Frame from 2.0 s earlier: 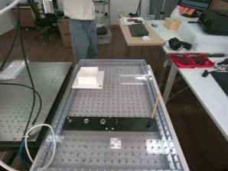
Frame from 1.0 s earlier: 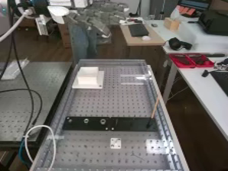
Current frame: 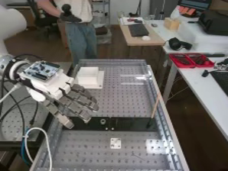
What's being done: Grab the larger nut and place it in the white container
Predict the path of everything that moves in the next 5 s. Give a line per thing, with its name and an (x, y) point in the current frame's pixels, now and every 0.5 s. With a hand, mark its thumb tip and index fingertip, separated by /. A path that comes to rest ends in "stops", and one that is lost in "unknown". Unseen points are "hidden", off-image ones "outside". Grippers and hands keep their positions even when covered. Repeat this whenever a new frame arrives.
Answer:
five-fingered robot hand: (68, 108)/(91, 100) (73, 119)/(89, 112) (79, 122)/(90, 116) (80, 122)/(89, 116) (81, 122)/(89, 117) (82, 122)/(89, 118) (83, 123)/(90, 119) (83, 123)/(89, 120) (83, 123)/(89, 120) (84, 123)/(89, 120) (85, 121)/(90, 118)
human hand, in black glove on the left: (75, 18)/(81, 20) (79, 25)/(81, 28) (81, 27)/(83, 30) (81, 27)/(83, 30) (81, 27)/(83, 31) (81, 28)/(83, 31) (82, 29)/(84, 32) (82, 29)/(84, 32) (82, 30)/(85, 32) (82, 30)/(86, 32) (83, 28)/(87, 30)

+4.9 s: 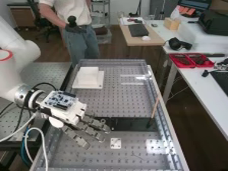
five-fingered robot hand: (84, 122)/(89, 120) (88, 114)/(94, 111) (93, 91)/(99, 88) (96, 75)/(102, 72) (95, 71)/(101, 69) (95, 68)/(100, 65) (92, 67)/(97, 65) (89, 70)/(95, 68) (88, 72)/(101, 67) (87, 67)/(105, 59) (87, 61)/(109, 49)
human hand, in black glove on the left: (83, 30)/(86, 32) (84, 20)/(89, 22) (86, 15)/(90, 17) (87, 12)/(91, 13) (86, 11)/(91, 12) (86, 10)/(90, 11) (84, 12)/(89, 13) (83, 15)/(87, 16) (84, 15)/(88, 16) outside outside
human hand, bare on the right: (87, 4)/(89, 9) (88, 4)/(89, 9) (87, 4)/(89, 9) (87, 4)/(89, 8) (87, 4)/(88, 8) (87, 3)/(88, 8) (86, 2)/(88, 6) (86, 1)/(88, 5) (86, 1)/(88, 4) (95, 7)/(98, 10) (107, 16)/(112, 16)

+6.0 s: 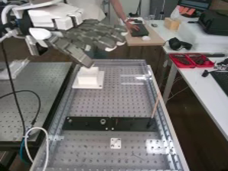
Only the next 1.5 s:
five-fingered robot hand: (87, 48)/(117, 29) (96, 45)/(123, 26) (99, 44)/(125, 27) (98, 43)/(125, 25)

